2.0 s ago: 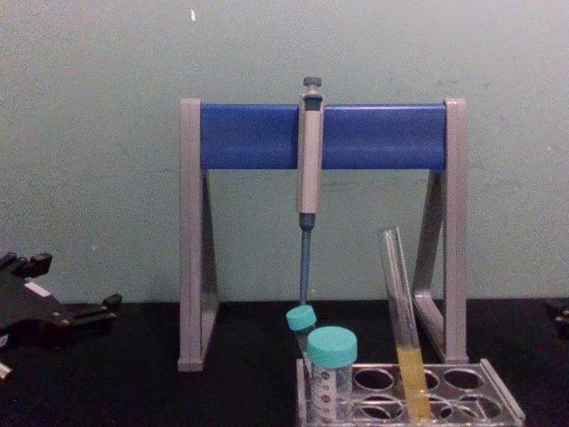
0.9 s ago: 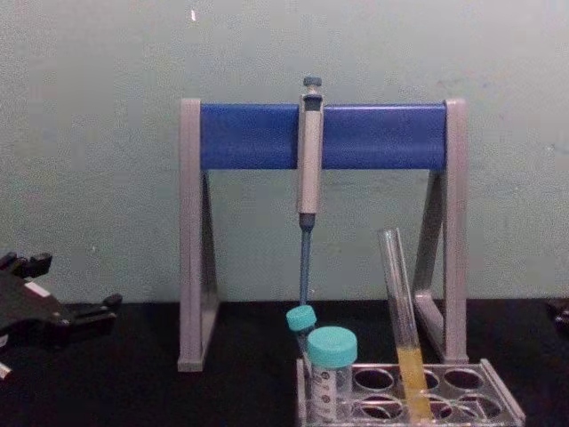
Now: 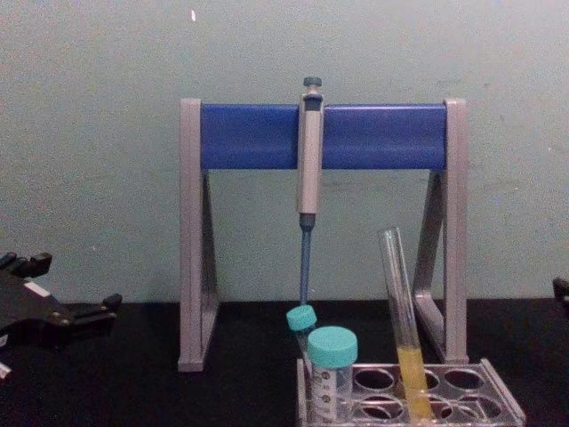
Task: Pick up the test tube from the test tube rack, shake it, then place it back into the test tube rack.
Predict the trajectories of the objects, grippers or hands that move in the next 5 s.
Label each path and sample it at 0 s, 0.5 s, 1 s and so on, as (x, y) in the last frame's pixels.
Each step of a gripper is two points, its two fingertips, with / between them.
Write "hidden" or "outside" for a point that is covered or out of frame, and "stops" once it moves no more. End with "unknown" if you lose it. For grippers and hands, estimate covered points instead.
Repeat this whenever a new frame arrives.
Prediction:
glass test tube with yellow liquid: (407, 342) (407, 342) (407, 342) (407, 342) (407, 342) (407, 342) (407, 342) (407, 342) (409, 341) (412, 340) (413, 328)
robot's right gripper: (560, 284)/outside (507, 248)/(567, 213) (425, 249)/(478, 218) (377, 269)/(429, 239) (368, 291)/(421, 260) (370, 300)/(422, 271) (370, 300)/(422, 272) (375, 296)/(415, 274) (390, 289)/(405, 280) (392, 288)/(404, 281) (394, 282)/(406, 275)

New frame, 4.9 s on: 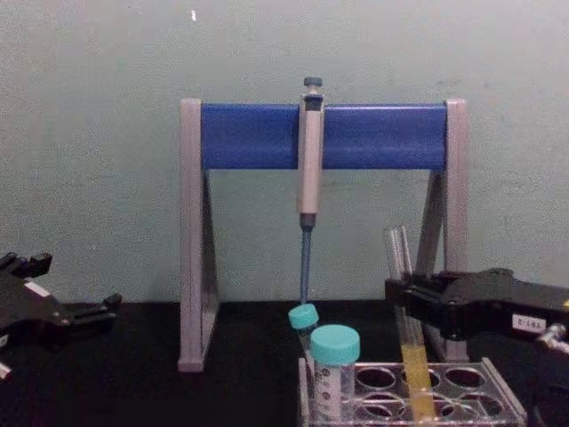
glass test tube with yellow liquid: (412, 340) (420, 280) (429, 247) (437, 214) (439, 208) (492, 223) (515, 216) (484, 200) (461, 197) (472, 199) (482, 200)
robot's right gripper: (392, 288)/(405, 281) (407, 229)/(419, 224) (453, 149)/(467, 145) (449, 155)/(462, 150) (417, 159)/(428, 153) (481, 173)/(490, 167) (523, 164)/(535, 158) (472, 138)/(484, 136) (467, 152)/(475, 149) (528, 165)/(538, 160) (474, 146)/(486, 144)

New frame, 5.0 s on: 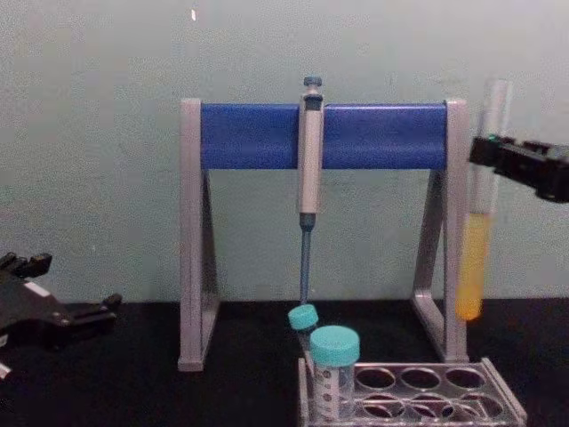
glass test tube with yellow liquid: (482, 200) (478, 201) (474, 202) (463, 205) (435, 215) (431, 229) (427, 238) (425, 255) (422, 273) (418, 293) (416, 310)
robot's right gripper: (474, 146)/(486, 144) (445, 160)/(454, 157) (488, 157)/(498, 153) (452, 149)/(463, 146) (427, 164)/(437, 161) (422, 174)/(432, 169) (416, 185)/(426, 180) (417, 204)/(427, 198) (411, 224)/(421, 217) (407, 243)/(417, 236) (404, 262)/(413, 254)

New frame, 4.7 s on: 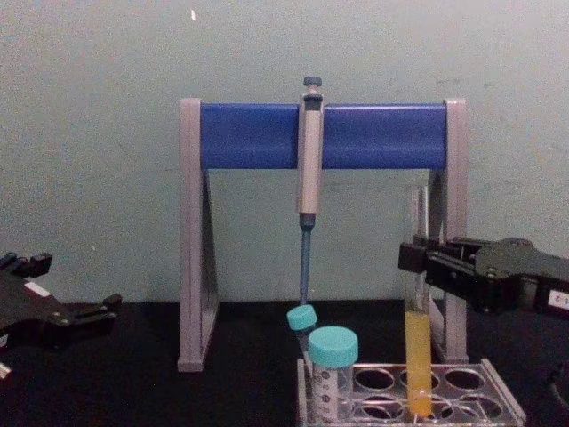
glass test tube with yellow liquid: (417, 302) (415, 316) (414, 329) (416, 338) (418, 341) (418, 340) (413, 340) (408, 342) stops
robot's right gripper: (405, 252)/(415, 245) (403, 266)/(412, 259) (401, 281)/(411, 274) (403, 290)/(413, 283) (406, 293)/(416, 286) (407, 294)/(416, 287) (399, 300)/(418, 286) (390, 307)/(427, 278) (391, 292)/(433, 260) (475, 216)/(537, 193) (517, 299)/outside

